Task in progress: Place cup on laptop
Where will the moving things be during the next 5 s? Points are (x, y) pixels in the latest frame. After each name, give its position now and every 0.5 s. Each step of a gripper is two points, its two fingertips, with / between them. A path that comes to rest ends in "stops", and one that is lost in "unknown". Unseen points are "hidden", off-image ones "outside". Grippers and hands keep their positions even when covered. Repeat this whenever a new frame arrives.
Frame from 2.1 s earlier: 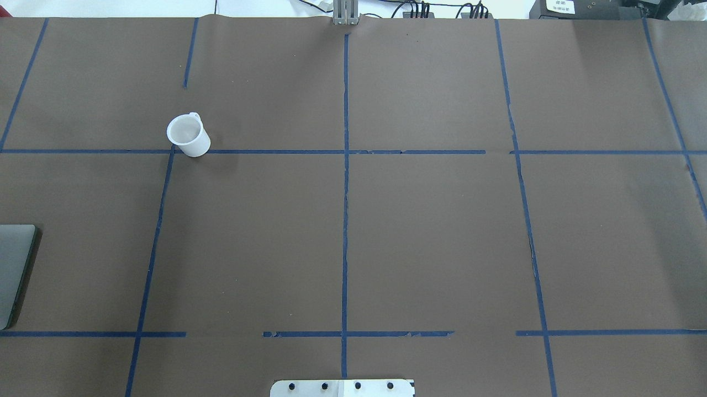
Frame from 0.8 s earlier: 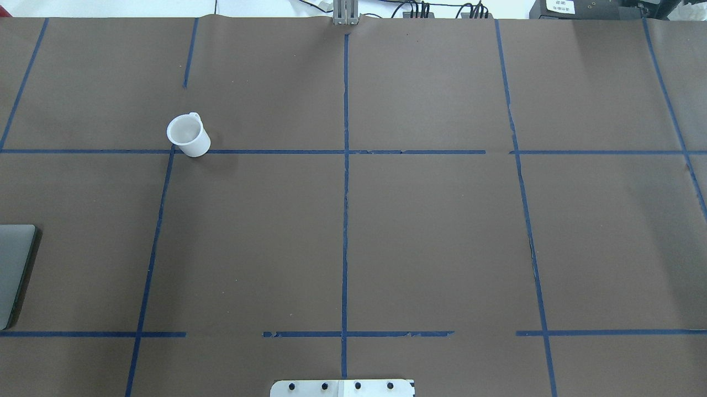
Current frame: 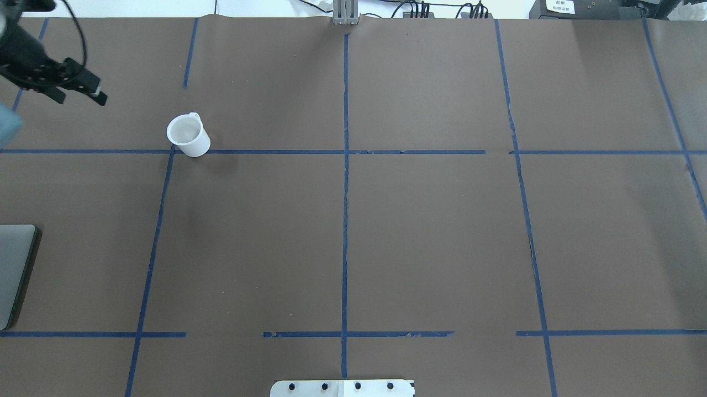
white cup: (189, 135) (189, 135) (189, 135) (189, 135) (168, 133) (145, 131) (110, 139) hidden hidden hidden hidden
robot's left gripper: (70, 100)/(108, 102) (140, 94)/(178, 95) (170, 103)/(207, 105) (180, 119)/(215, 121) (191, 125)/(209, 126) (187, 108)/(193, 109) (122, 122)/(129, 122) (5, 182)/(13, 183) outside outside outside

